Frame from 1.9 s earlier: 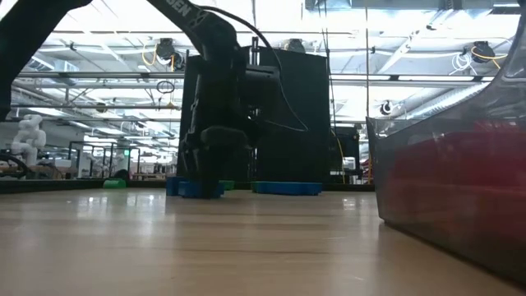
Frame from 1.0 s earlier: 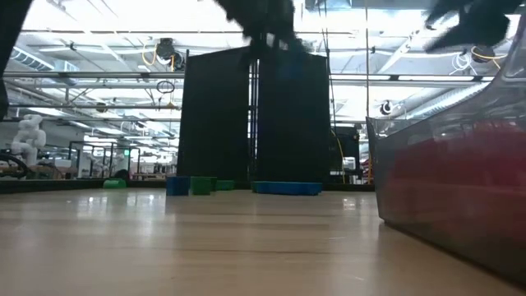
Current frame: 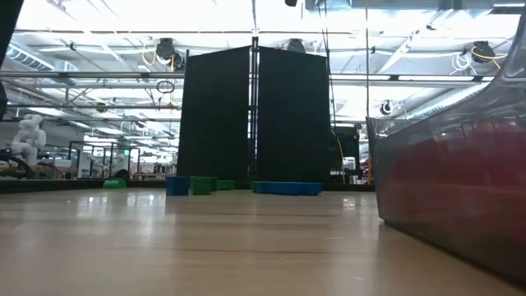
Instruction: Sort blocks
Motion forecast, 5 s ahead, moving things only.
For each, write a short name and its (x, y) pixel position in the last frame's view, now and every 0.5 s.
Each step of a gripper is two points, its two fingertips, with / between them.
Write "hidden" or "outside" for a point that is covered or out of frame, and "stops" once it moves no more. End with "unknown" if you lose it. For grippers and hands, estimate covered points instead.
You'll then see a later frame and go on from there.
robot's left gripper: outside outside outside outside outside (328, 23)/outside (316, 38)/(335, 11) (314, 41)/(333, 17) (299, 110)/(314, 108) (295, 148)/(294, 153) (289, 151)/(292, 153)
robot's right gripper: outside outside outside outside outside (426, 3)/(422, 20) outside outside outside outside outside

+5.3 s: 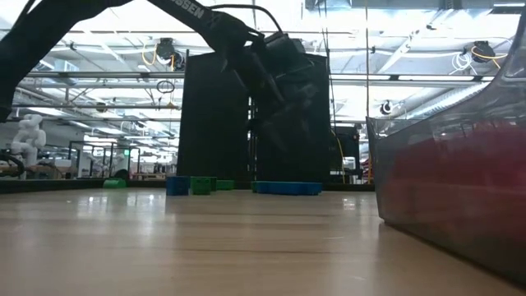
blue block: (284, 188) (286, 185) (294, 180) (318, 166) (317, 176) (305, 192) (305, 192) (305, 192) (309, 190) (328, 122) hidden
robot's left gripper: (290, 142)/(314, 131) (284, 173)/(311, 165) (297, 179)/(328, 168) (314, 170)/(344, 157) (352, 115)/(369, 102) (301, 124)/(319, 118) (294, 140)/(328, 132) (291, 186)/(337, 178) (309, 191)/(321, 190) (331, 115)/(341, 109) outside
robot's right gripper: outside outside outside outside outside (520, 67)/(494, 92) (520, 51)/(495, 86) (517, 48)/(495, 85) (517, 49)/(494, 85) (458, 42)/(447, 66) outside

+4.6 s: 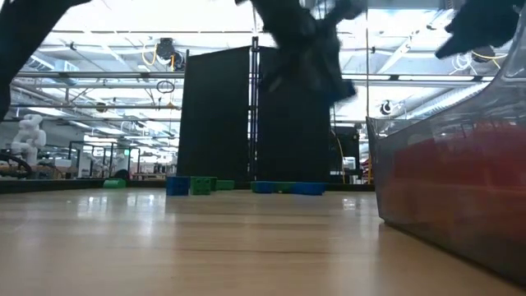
robot's left gripper: (339, 90)/(348, 84) outside outside outside outside outside (361, 13)/outside (345, 32)/(366, 13) (328, 57)/(345, 48) (290, 113)/(306, 108) (248, 161)/(267, 161)
robot's right gripper: (447, 33)/(438, 57) outside outside outside outside outside outside outside outside outside outside

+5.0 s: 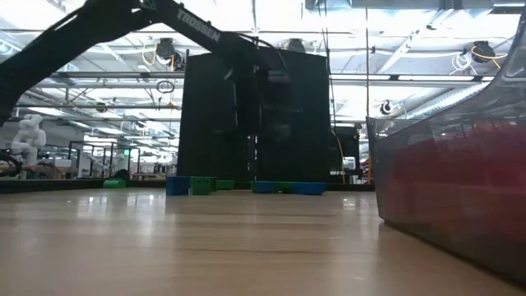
blue block: (265, 187) (265, 187) (262, 187) (249, 187) (230, 187) (219, 187) stops
robot's left gripper: (248, 161)/(267, 161) (262, 165)/(278, 167) (269, 166)/(280, 168) (251, 180)/(262, 182) (247, 172)/(257, 173) (259, 163)/(261, 163) (224, 52)/(226, 49) outside outside outside outside
robot's right gripper: outside outside outside outside outside outside outside outside (504, 4)/(471, 60) outside outside

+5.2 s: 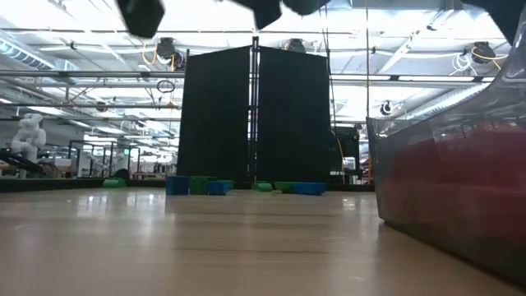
robot's left gripper: outside outside outside outside outside outside outside outside outside (10, 31)/(47, 22) (133, 85)/(166, 94)
robot's right gripper: outside outside outside outside outside outside outside outside outside (176, 50)/(176, 50) outside

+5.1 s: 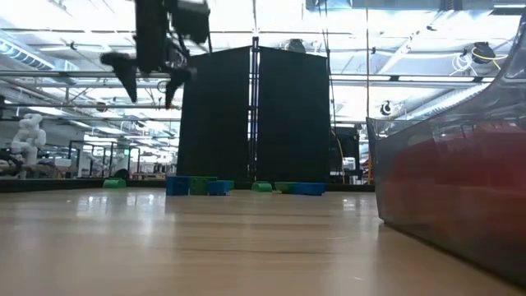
robot's left gripper: (140, 95)/(172, 102) (132, 135)/(161, 138) (114, 159)/(143, 167) (119, 165)/(144, 169) (156, 139)/(157, 139) (146, 121)/(147, 121) (126, 141)/(126, 141) (108, 147)/(108, 147) (112, 157)/(112, 157) (110, 170)/(110, 170) (129, 156)/(129, 156)

